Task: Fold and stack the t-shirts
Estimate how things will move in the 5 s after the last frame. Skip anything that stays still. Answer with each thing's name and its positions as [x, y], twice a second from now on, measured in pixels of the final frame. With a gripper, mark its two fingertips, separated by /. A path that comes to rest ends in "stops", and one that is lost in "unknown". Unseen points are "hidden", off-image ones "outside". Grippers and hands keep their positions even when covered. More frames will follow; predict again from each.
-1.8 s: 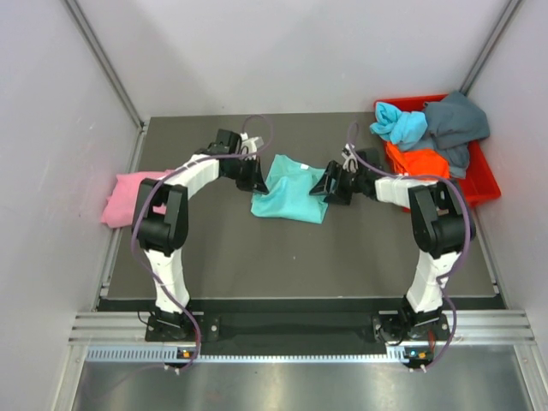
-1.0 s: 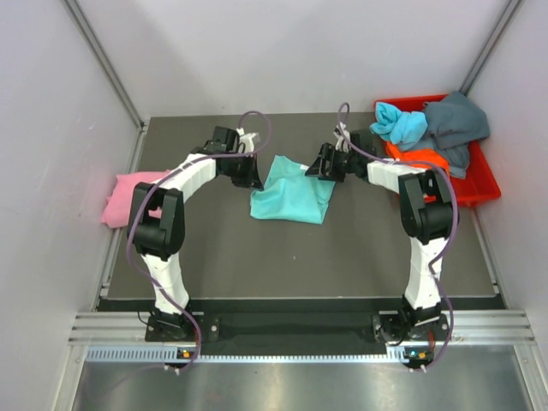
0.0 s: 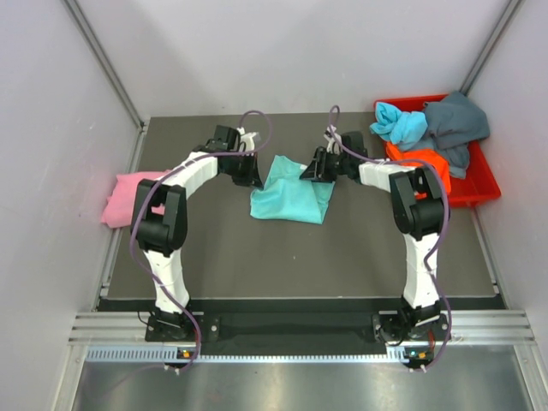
teal t-shirt: [295, 192] [294, 191] [295, 188] [297, 187] [300, 184] [301, 182] [301, 182] [301, 182] [301, 182] [302, 182] [294, 188]
robot's left gripper: [263, 187]/[263, 187] [264, 175]/[264, 175] [267, 162]/[267, 162] [279, 155]/[279, 155] [289, 151]/[289, 151] [273, 133]/[294, 138] [256, 147]/[275, 147] [262, 176]/[275, 169] [270, 179]/[279, 170] [283, 179]/[287, 175] [282, 184]/[282, 184]
robot's right gripper: [300, 178]/[305, 180] [303, 178]/[303, 178] [309, 171]/[309, 171] [323, 176]/[323, 176] [330, 174]/[330, 174] [331, 167]/[338, 169] [331, 151]/[343, 156] [317, 175]/[328, 182] [315, 180]/[326, 187] [314, 178]/[325, 185] [317, 175]/[330, 181]

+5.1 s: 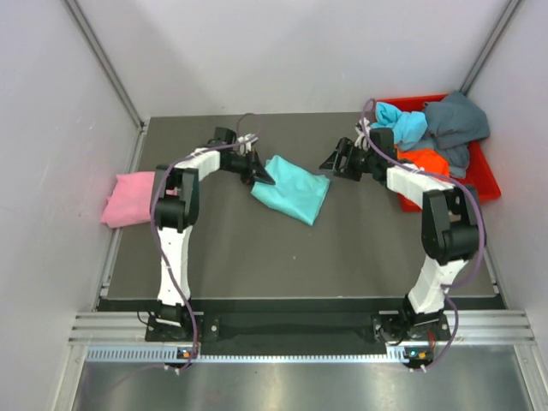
teal t-shirt: [291, 190] [237, 198] [196, 184] [171, 182] [159, 182] [157, 180] [153, 182] [150, 187] [146, 191] [142, 191] [141, 191]
robot's left gripper: [274, 183]/[274, 183] [222, 188]/[222, 188] [184, 166]/[184, 166] [162, 171]/[162, 171] [152, 172]/[152, 172] [146, 168]/[146, 168] [133, 172]/[134, 172] [128, 183]/[128, 183] [122, 192]/[122, 192] [117, 195]/[118, 195] [110, 191]/[124, 191]
robot's right gripper: [321, 167]/[335, 173] [345, 177]/[361, 183] [364, 183]/[379, 192] [368, 185]/[383, 196] [369, 188]/[383, 199] [373, 191]/[386, 203] [374, 192]/[387, 204] [377, 195]/[390, 207] [381, 194]/[395, 207] [384, 197]/[397, 210] [387, 203]/[401, 217]

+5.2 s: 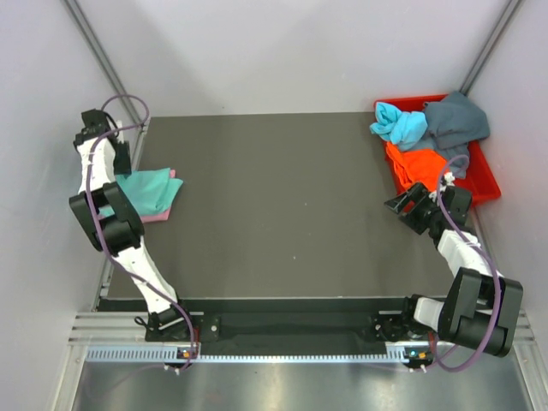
robot's left gripper: [111, 178]/[126, 177] [143, 176]/[155, 175] [160, 192]/[170, 190] [166, 174]/[176, 171] [187, 195]/[185, 185] [172, 177]/[169, 168] [174, 199]/[172, 189] [176, 207]/[175, 196] [180, 171]/[181, 161] [183, 181]/[193, 176] [182, 194]/[195, 193]
robot's right gripper: [387, 203]/[401, 217] [387, 204]/[401, 217] [393, 204]/[407, 217] [395, 204]/[410, 218] [395, 206]/[410, 220] [395, 208]/[410, 221] [395, 209]/[410, 222] [397, 209]/[413, 223] [398, 209]/[413, 223] [400, 204]/[416, 218] [401, 205]/[416, 219]

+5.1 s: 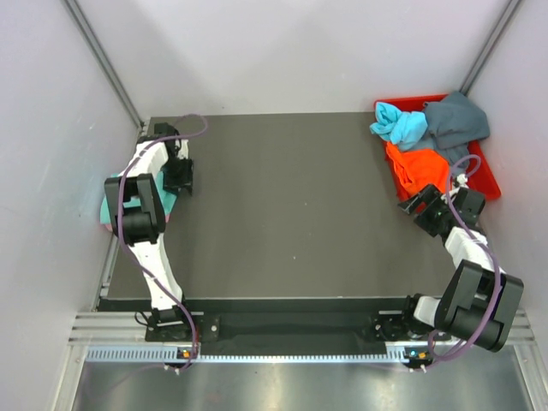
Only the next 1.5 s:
robot's left gripper: [179, 195]/[192, 194] [181, 191]/[193, 190] [184, 163]/[200, 161] [176, 159]/[198, 158]
robot's right gripper: [400, 205]/[415, 220] [400, 206]/[415, 220] [409, 190]/[434, 200] [432, 195]/[464, 207]

